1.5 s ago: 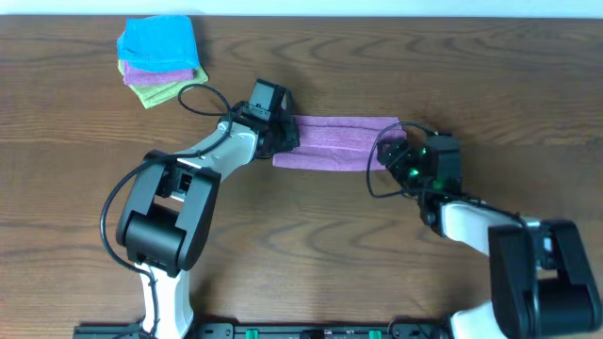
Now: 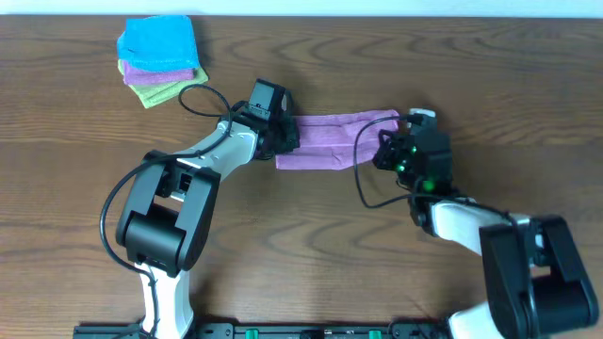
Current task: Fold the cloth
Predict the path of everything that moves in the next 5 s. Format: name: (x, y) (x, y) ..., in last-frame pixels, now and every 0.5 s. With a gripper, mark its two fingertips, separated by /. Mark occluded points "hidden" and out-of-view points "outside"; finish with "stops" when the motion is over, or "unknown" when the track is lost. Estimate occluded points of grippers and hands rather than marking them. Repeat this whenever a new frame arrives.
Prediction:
purple cloth: (337, 141) (330, 141) (322, 141) (313, 141) (299, 142) (285, 142) (275, 142) (262, 149) (250, 152) (240, 153) (232, 151)
robot's left gripper: (294, 141)/(295, 141) (294, 141)/(295, 141) (291, 145)/(291, 145) (278, 136)/(279, 136) (237, 121)/(237, 120) (224, 128)/(224, 127) (219, 156)/(220, 156) (222, 152)/(223, 152) (223, 152)/(224, 152) (209, 151)/(210, 151) (174, 152)/(175, 152)
robot's right gripper: (380, 132)/(380, 132) (347, 128)/(347, 128) (337, 123)/(337, 123) (329, 125)/(329, 125) (313, 120)/(313, 120) (294, 119)/(294, 119) (286, 114)/(286, 114) (261, 130)/(261, 130) (248, 138)/(248, 138) (238, 136)/(238, 136) (224, 153)/(224, 153)

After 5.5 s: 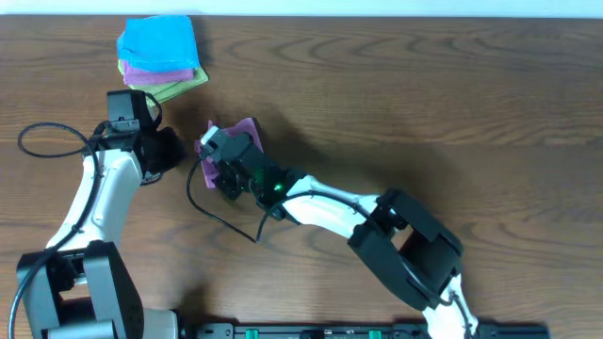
robot's left gripper: (174, 153)/(175, 152) (174, 152)/(175, 152) (160, 151)/(161, 151) (160, 149)/(161, 149) (161, 147)/(162, 146) (162, 146)/(163, 146) (155, 140)/(161, 135) (150, 143)/(172, 126) (160, 144)/(184, 127) (173, 160)/(195, 139) (189, 191)/(208, 167)
robot's right gripper: (215, 162)/(215, 162) (205, 177)/(220, 158) (198, 189)/(221, 161) (197, 194)/(221, 165) (196, 204)/(218, 176) (190, 221)/(212, 191) (195, 203)/(220, 172) (213, 168)/(247, 138) (324, 140)/(370, 125) (374, 207)/(421, 198) (387, 219)/(434, 214)

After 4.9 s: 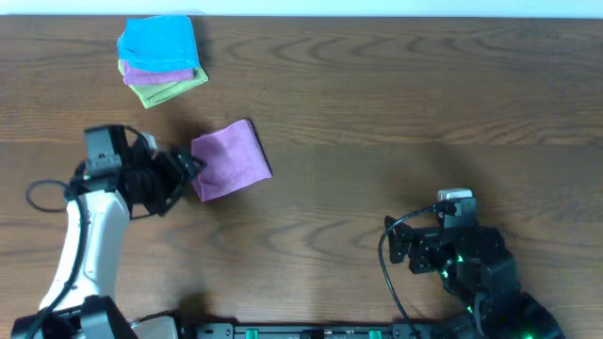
purple cloth: (230, 160) (230, 160) (230, 160) (233, 158) (237, 151) (243, 136) (251, 110) (224, 47) (196, 9) (187, 11) (174, 16)
robot's left gripper: (184, 185)/(205, 162) (201, 209)/(214, 179) (202, 201)/(215, 171) (216, 181)/(231, 153) (221, 166)/(229, 150) (232, 159)/(232, 159) (241, 106)/(241, 105) (215, 35)/(216, 34) outside outside (157, 7)/(158, 7)

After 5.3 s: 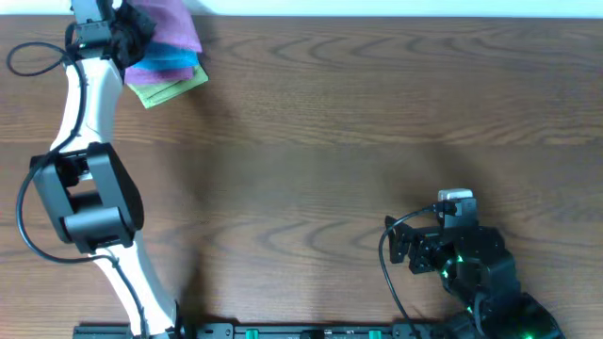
purple cloth: (164, 23) (161, 33) (151, 37) stops
robot's left gripper: (150, 24)/(150, 23) (146, 41)/(146, 41) (128, 53)/(133, 47) (120, 64)/(143, 40) (116, 73)/(146, 47) (100, 73)/(134, 46) (100, 62)/(140, 34) (119, 86)/(160, 57) (163, 100)/(209, 82) (164, 123)/(212, 111) (140, 194)/(187, 183)

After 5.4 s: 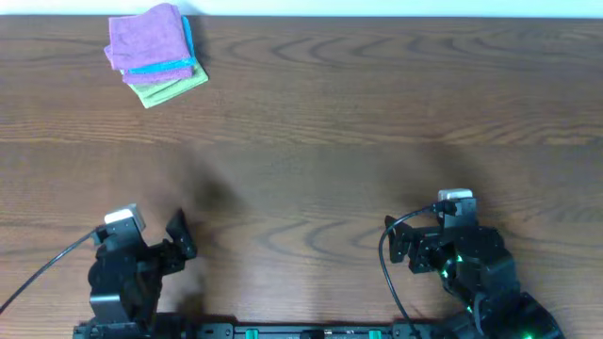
robot's left gripper: (135, 223)/(182, 212) (141, 230)/(188, 223) (150, 237)/(197, 236) (154, 240)/(200, 240) stops
robot's right gripper: (387, 219)/(434, 214) (387, 219)/(434, 214) (387, 219)/(434, 214) (387, 219)/(434, 214) (387, 219)/(434, 214) (387, 219)/(434, 214) (387, 219)/(435, 215) (429, 215)/(480, 222) (427, 223)/(476, 228) (425, 229)/(474, 230) (425, 229)/(474, 230)

